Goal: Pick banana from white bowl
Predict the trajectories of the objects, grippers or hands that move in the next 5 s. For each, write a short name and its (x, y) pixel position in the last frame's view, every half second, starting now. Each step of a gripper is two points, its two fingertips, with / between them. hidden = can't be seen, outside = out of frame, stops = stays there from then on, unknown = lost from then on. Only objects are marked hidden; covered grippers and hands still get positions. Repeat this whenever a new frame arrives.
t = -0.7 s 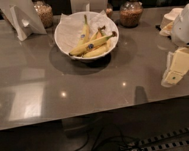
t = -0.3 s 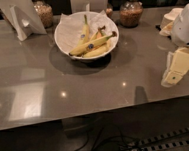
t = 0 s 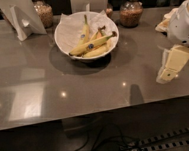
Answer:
robot gripper: (161, 82)/(157, 29) (140, 67)/(140, 15) (122, 55)/(122, 5) (107, 47)/(106, 1) (97, 45)/(96, 7) (92, 46)/(90, 16) (92, 48)/(90, 23) (93, 50)/(91, 27) (94, 51)/(92, 32) (94, 52)/(92, 34) (94, 53)/(92, 36)

